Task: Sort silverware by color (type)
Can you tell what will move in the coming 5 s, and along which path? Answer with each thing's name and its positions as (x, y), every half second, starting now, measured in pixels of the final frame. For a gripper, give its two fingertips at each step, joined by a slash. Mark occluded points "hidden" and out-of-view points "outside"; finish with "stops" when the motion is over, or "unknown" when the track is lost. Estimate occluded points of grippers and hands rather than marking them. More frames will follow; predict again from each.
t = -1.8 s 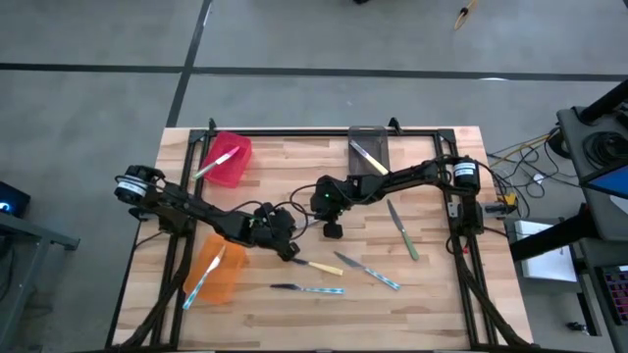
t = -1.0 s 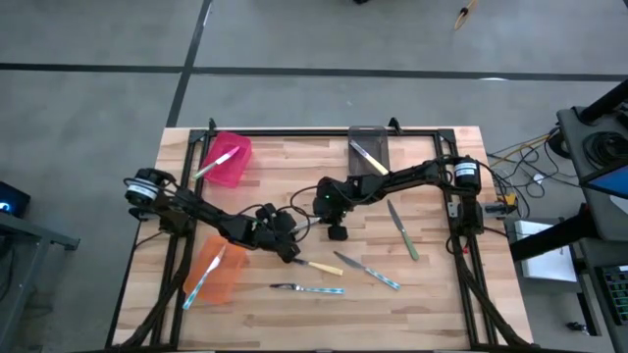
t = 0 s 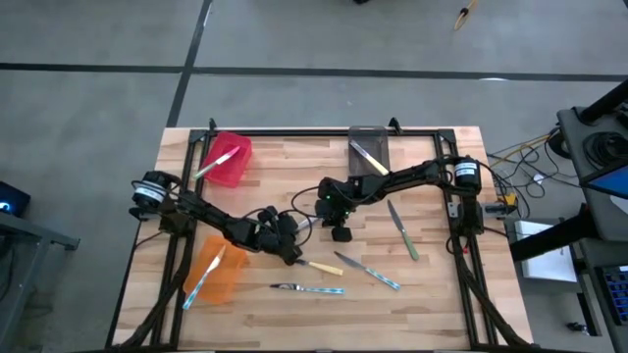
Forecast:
robot's right gripper: (322, 226)/(322, 226) (325, 222)/(325, 221) (361, 218)/(361, 218) (374, 239)/(374, 239) (374, 237)/(374, 237) (375, 245)/(375, 244) (370, 243)/(370, 243) (368, 243)/(368, 243) (365, 243)/(365, 243) (350, 244)/(350, 243) (342, 243)/(342, 243)

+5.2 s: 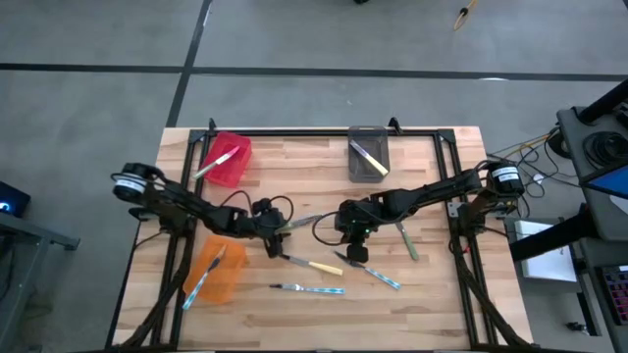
robot's right gripper: (342, 243)/(342, 243) (336, 242)/(336, 242) (334, 239)/(334, 239) (346, 241)/(346, 241) (362, 246)/(362, 245) (344, 244)/(344, 244) (343, 242)/(343, 241) stops

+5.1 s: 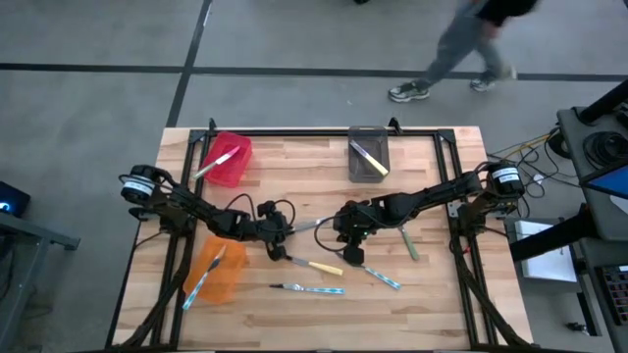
robot's right gripper: (337, 241)/(337, 241) (336, 238)/(336, 238) (331, 237)/(331, 237) (345, 230)/(345, 230) (347, 231)/(347, 231) (318, 232)/(318, 232) (315, 232)/(315, 232) (315, 212)/(315, 212) (315, 208)/(316, 207) (332, 188)/(332, 187) (344, 180)/(344, 180)

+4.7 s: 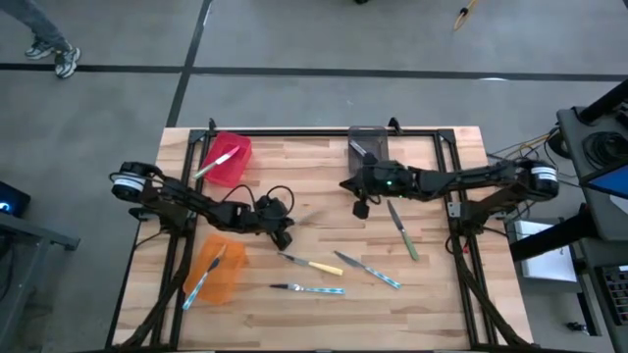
green-handled knife: (301, 221) (301, 219) (301, 219) (301, 219) (299, 216) (296, 214) (294, 212) (294, 213) (292, 214) stops
robot's left gripper: (293, 222)/(293, 222) (297, 223)/(297, 223) (296, 221)/(298, 225) (292, 217)/(297, 226) (292, 219)/(292, 220) (292, 214)/(292, 214) (290, 213)/(290, 213) (283, 215)/(283, 215) (274, 219)/(274, 219) (270, 224)/(270, 224) (270, 225)/(270, 225)
robot's right gripper: (339, 184)/(339, 184) (344, 181)/(344, 180) (343, 182)/(344, 182) (343, 183)/(344, 182) (344, 183)/(344, 182) (344, 184)/(344, 183) (344, 184)/(344, 183) (343, 188)/(343, 188) (331, 190)/(331, 190) (319, 198)/(319, 197) (314, 205)/(314, 205)

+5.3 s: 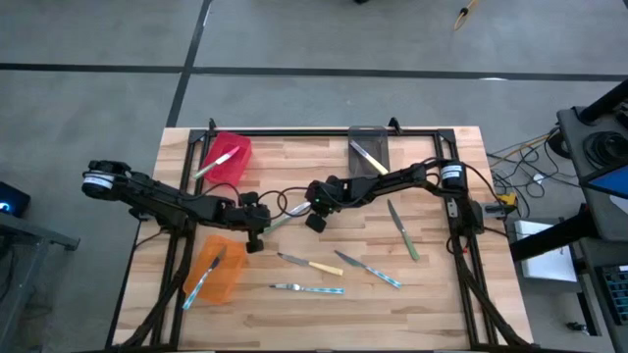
robot's left gripper: (269, 225)/(269, 225) (275, 226)/(275, 226) (287, 222)/(287, 222) (275, 224)/(275, 224) (283, 222)/(288, 227) (285, 213)/(293, 222) (286, 214)/(293, 222) (286, 215)/(293, 222) (286, 219)/(287, 220) (289, 218)/(290, 218) (292, 218)/(292, 218)
robot's right gripper: (314, 206)/(314, 206) (309, 192)/(310, 192) (327, 190)/(328, 190) (345, 183)/(345, 183) stops

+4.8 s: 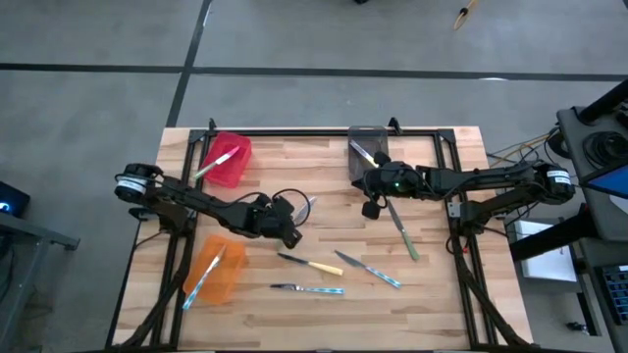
robot's left gripper: (291, 217)/(291, 217) (289, 212)/(289, 212) (286, 220)/(286, 220) (285, 233)/(285, 233) (288, 223)/(290, 229) (289, 223)/(293, 235) (289, 226)/(290, 227) (290, 228)/(290, 228) (285, 228)/(285, 228) (279, 235)/(279, 235) (279, 235)/(279, 235)
robot's right gripper: (352, 185)/(352, 184) (345, 182)/(345, 182) (332, 199)/(332, 199) (315, 205)/(315, 205) (312, 210)/(313, 210) (313, 212)/(313, 211) (313, 212)/(313, 212) (316, 212)/(316, 212) (325, 208)/(326, 208) (324, 225)/(324, 224) (321, 227)/(321, 226)

